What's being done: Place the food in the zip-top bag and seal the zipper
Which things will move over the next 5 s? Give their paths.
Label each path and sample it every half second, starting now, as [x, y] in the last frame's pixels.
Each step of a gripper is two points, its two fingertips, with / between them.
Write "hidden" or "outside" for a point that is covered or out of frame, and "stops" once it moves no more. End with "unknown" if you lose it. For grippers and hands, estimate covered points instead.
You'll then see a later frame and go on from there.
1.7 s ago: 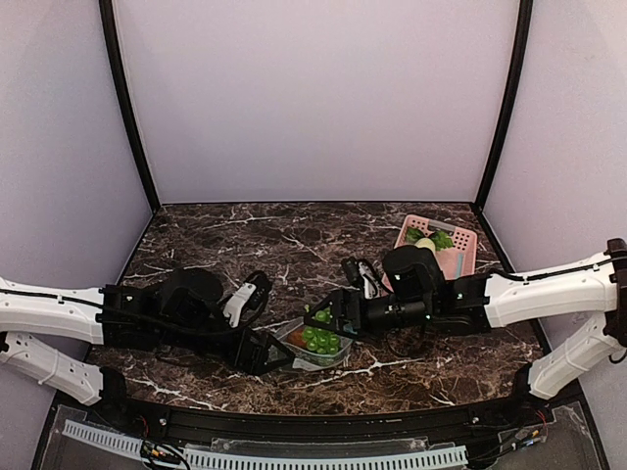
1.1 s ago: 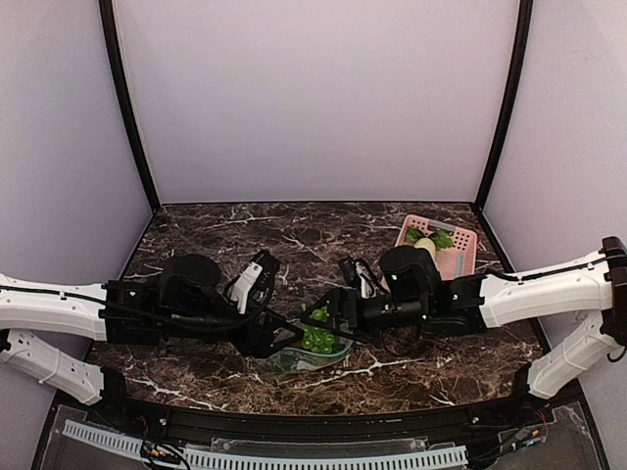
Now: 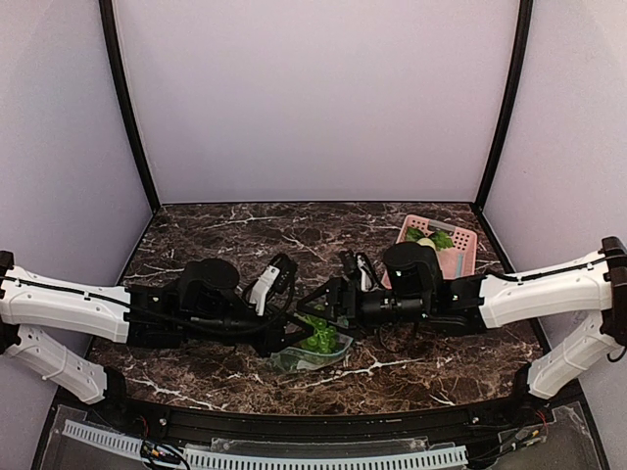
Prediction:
clear zip-top bag with blue zipper: [308, 348] [315, 351] [322, 353] [322, 353] [322, 353] [321, 351] [316, 355] [310, 358] [306, 357] [304, 355] [301, 356]
bunch of green grapes: [319, 334] [330, 348] [339, 360] [340, 361] [341, 361] [341, 357] [336, 361] [331, 364] [329, 360] [325, 359] [317, 364]
brown potato: hidden hidden [306, 343] [308, 342] [308, 342] hidden hidden [303, 348] [300, 346] [297, 346] [293, 345]
dark green cucumber: [302, 360] [307, 365] [312, 368] [313, 369] [313, 369] hidden hidden [297, 371] [293, 369] stops
left gripper: [315, 329]/[312, 333] [303, 345]/[301, 349] [294, 362]/[292, 365] [303, 382]/[299, 386] [312, 378]/[307, 383] [309, 369]/[305, 375] [301, 363]/[298, 368] [293, 356]/[291, 360] [287, 353]/[285, 357] stops
right gripper: [297, 305]/[297, 309] [302, 306]/[303, 311] [307, 308]/[308, 313] [309, 310]/[310, 314] [311, 310]/[312, 315] [315, 313]/[316, 318] [307, 325]/[309, 330] [300, 336]/[303, 341] [324, 335]/[327, 340] [334, 342]/[336, 347] [311, 352]/[313, 358]

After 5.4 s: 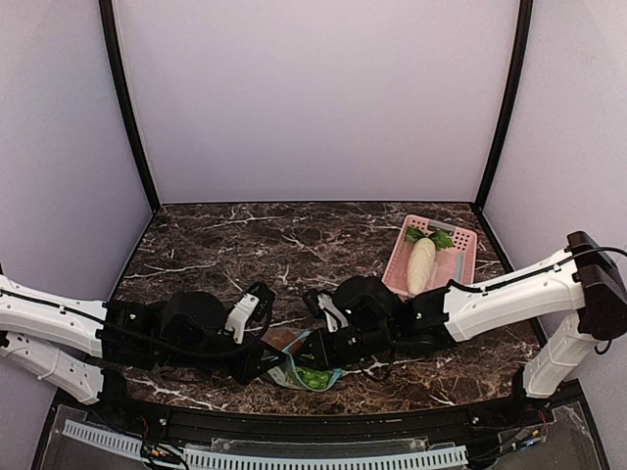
clear zip-top bag with blue zipper: [298, 359] [288, 357] [287, 352] [287, 351] [286, 354] [284, 376] [281, 397] stops
bunch of green grapes: [311, 373] [300, 371] [306, 356] [313, 351] [315, 357] [320, 384] [327, 392] stops
brown potato: [286, 344] [270, 341] [277, 339] [279, 339] [277, 341] [269, 354] [257, 371] hidden hidden hidden [256, 374]
dark green cucumber: [288, 372] [279, 372] [275, 367] [274, 365] [275, 367] [277, 381] [276, 392] stops
left gripper: [287, 356]/[285, 360] [290, 357]/[288, 361] [279, 347]/[277, 351] [275, 344]/[273, 348] [279, 347]/[277, 351] [303, 357]/[301, 362] [334, 363]/[332, 368] [349, 370]/[346, 375] [362, 367]/[358, 372] [351, 355]/[347, 361] [323, 349]/[321, 354]
right gripper: [293, 356]/[296, 362] [283, 351]/[285, 358] [305, 338]/[306, 344] [329, 343]/[331, 348] [329, 348]/[331, 353] [315, 348]/[318, 354] [313, 344]/[315, 350] [323, 334]/[325, 340] [340, 329]/[342, 335] [360, 341]/[362, 347] [367, 357]/[369, 362]

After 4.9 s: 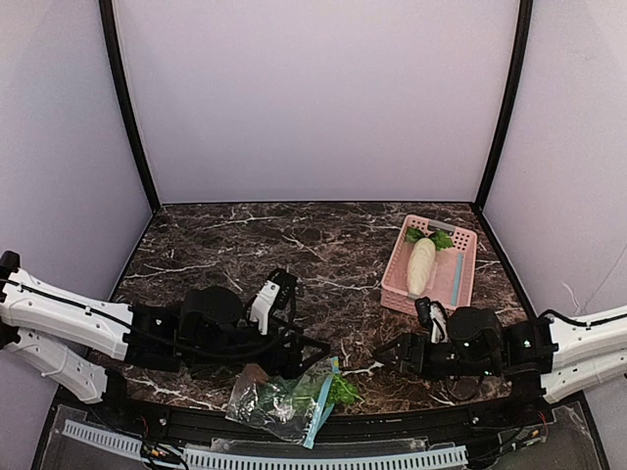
clear zip-top bag with blue zipper: [281, 399] [280, 397] [278, 394] [279, 391] [286, 384] [300, 353] [311, 349] [321, 345] stops
bunch of green grapes: [329, 394] [320, 401] [311, 409] [309, 413] [323, 407] [331, 384] [335, 380] [340, 375] [340, 373] [336, 374] [329, 373]
brown potato: [256, 375] [259, 371] [262, 366] [267, 363] [278, 359] [304, 328] [318, 323] [330, 319] stops
dark green cucumber: [275, 394] [273, 392] [272, 390] [273, 389] [283, 387] [295, 357] [309, 350] [322, 344] [326, 343] stops
left gripper: [330, 346]/[328, 351] [303, 360]/[300, 365] [275, 374]/[272, 380] [260, 385]/[257, 390] [272, 384]/[269, 389] [284, 345]/[282, 348] [289, 352]/[287, 356] [293, 361]/[291, 366] [300, 376]/[298, 381] [309, 382]/[306, 387] [313, 387]/[310, 391]
right gripper: [372, 352]/[374, 357] [351, 369]/[353, 374] [330, 385]/[333, 390] [315, 390]/[318, 396] [314, 371]/[316, 378] [313, 356]/[315, 362] [326, 371]/[328, 377] [338, 387]/[342, 393] [340, 387]/[344, 393] [340, 381]/[343, 388] [341, 379]/[344, 385]

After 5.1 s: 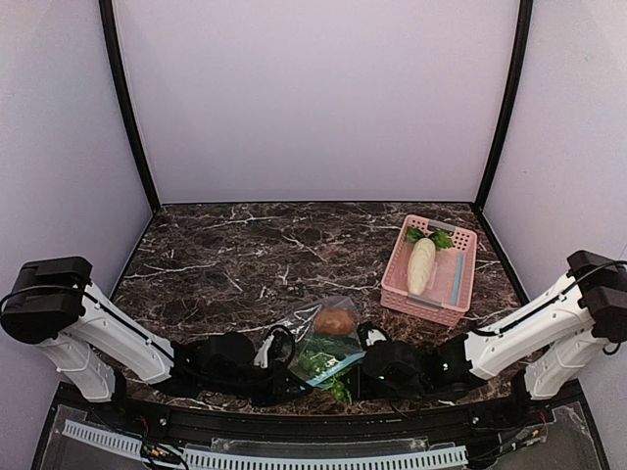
clear zip-top bag with blue zipper: [323, 343] [321, 346] [311, 350] [307, 349] [303, 349] [301, 347] [300, 345] [299, 342] [305, 339] [323, 339] [339, 339]
bunch of green grapes: [327, 373] [327, 359] [326, 355] [323, 351] [321, 351] [319, 350] [318, 348] [319, 344] [323, 339] [333, 335] [342, 331]
brown potato: [334, 321] [317, 320] [300, 328] hidden hidden hidden hidden hidden hidden hidden [368, 350]
dark green cucumber: [327, 345] [316, 345] [305, 350] hidden hidden hidden hidden hidden hidden hidden [334, 368]
left gripper: [313, 388]/[311, 392] [331, 382]/[328, 387] [338, 379]/[335, 384] [342, 371]/[339, 376] [339, 359]/[337, 363] [331, 349]/[329, 353] [326, 347]/[324, 351] [320, 343]/[318, 348] [313, 339]/[311, 344] [307, 335]/[305, 340] [309, 330]/[306, 336]
right gripper: [341, 378]/[344, 385] [344, 364]/[347, 371] [339, 361]/[341, 368] [335, 350]/[337, 357] [334, 347]/[336, 354] [351, 353]/[353, 358] [350, 353]/[352, 358] [343, 349]/[345, 354] [342, 342]/[344, 346] [348, 327]/[350, 332] [354, 314]/[356, 319]

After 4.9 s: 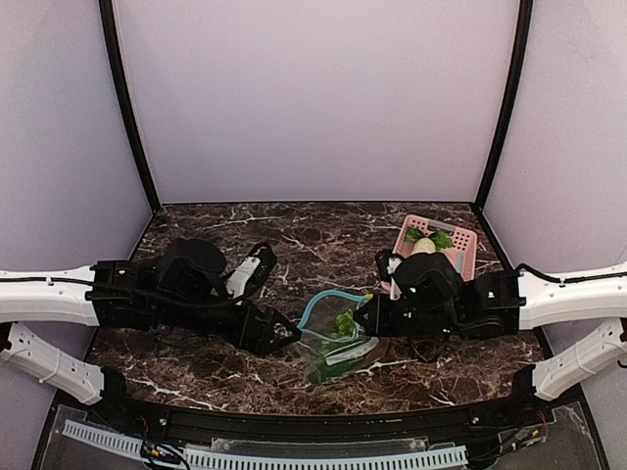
clear zip-top bag with blue zipper: [339, 339] [337, 343] [336, 346] [336, 350] [336, 352] [336, 353] [335, 353] [334, 352] [332, 352] [330, 351] [333, 345]
bunch of green grapes: [342, 331] [340, 336] [338, 340] [336, 345] [336, 348] [336, 349] [335, 347] [334, 348] [337, 348] [339, 348] [346, 341]
brown potato: [368, 350] [365, 349] [362, 349] [364, 344] [365, 343] [365, 343] [364, 343] [364, 343] [367, 353] [369, 359] [371, 364]
dark green cucumber: [334, 368] [334, 372] [334, 376] [333, 380] [332, 382] [332, 383] [332, 383] [331, 384] [329, 383] [328, 381] [328, 374]
left gripper: [301, 332]/[299, 337] [320, 324]/[317, 329] [324, 319]/[321, 323] [321, 326]/[318, 331] [322, 331]/[319, 336] [322, 333]/[319, 338] [321, 333]/[318, 338] [322, 333]/[319, 337] [345, 310]/[342, 317] [370, 314]/[365, 320] [375, 311]/[369, 320]
right gripper: [354, 314]/[356, 319] [355, 318]/[357, 323] [358, 321]/[360, 326] [378, 298]/[379, 304] [386, 308]/[388, 313] [382, 319]/[384, 324] [374, 322]/[376, 327] [370, 318]/[372, 323] stops

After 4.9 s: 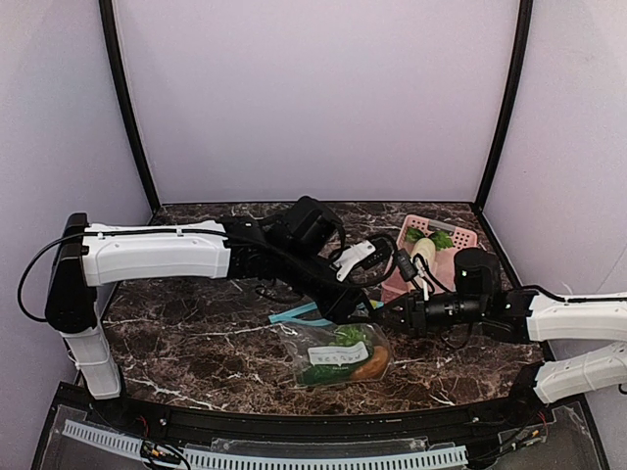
left gripper: [375, 311]/[369, 321] [375, 309]/[369, 318] [378, 306]/[372, 313] [381, 304]/[376, 310] [380, 306]/[376, 312] [381, 308]/[376, 314] [379, 309]/[376, 315] [378, 310]/[375, 315] [378, 309]/[375, 314] [374, 309]/[371, 314] [367, 310]/[363, 315]
right gripper: [370, 313]/[372, 318] [370, 313]/[372, 318] [369, 314]/[371, 319] [368, 317]/[370, 322] [368, 318]/[370, 323] [368, 319]/[370, 324] [369, 320]/[371, 325] [369, 320]/[371, 325] [370, 317]/[372, 322] [376, 311]/[376, 320] [383, 306]/[378, 318]

